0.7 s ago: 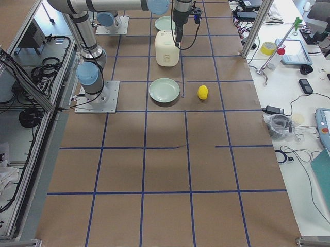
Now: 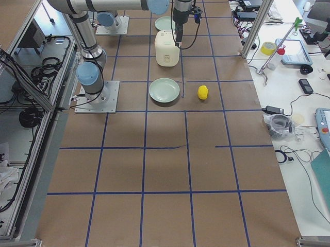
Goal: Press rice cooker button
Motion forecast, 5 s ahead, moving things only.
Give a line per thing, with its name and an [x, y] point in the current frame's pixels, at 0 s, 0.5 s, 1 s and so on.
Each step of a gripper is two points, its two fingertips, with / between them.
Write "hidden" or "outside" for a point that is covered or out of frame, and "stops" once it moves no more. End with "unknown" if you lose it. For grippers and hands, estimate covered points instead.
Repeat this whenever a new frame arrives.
black robot gripper: [177, 46]/[177, 45] [177, 46]/[177, 45] [177, 46]/[177, 45] [175, 44]/[175, 43] [172, 41]/[172, 40] [169, 41]/[169, 40] [167, 42]/[167, 40] [166, 42]/[166, 41] stops

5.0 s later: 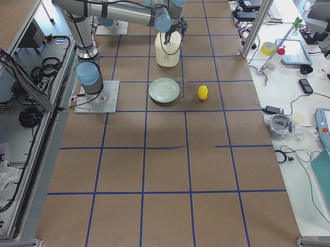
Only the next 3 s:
white rice cooker: [168, 49] [168, 46] [168, 44] stops
black robot gripper: [166, 44]/[166, 43] [169, 38]/[169, 36] [172, 33]/[172, 31] [179, 39]/[179, 37] [182, 44]/[182, 42] [178, 44]/[178, 43] [175, 45]/[175, 44]

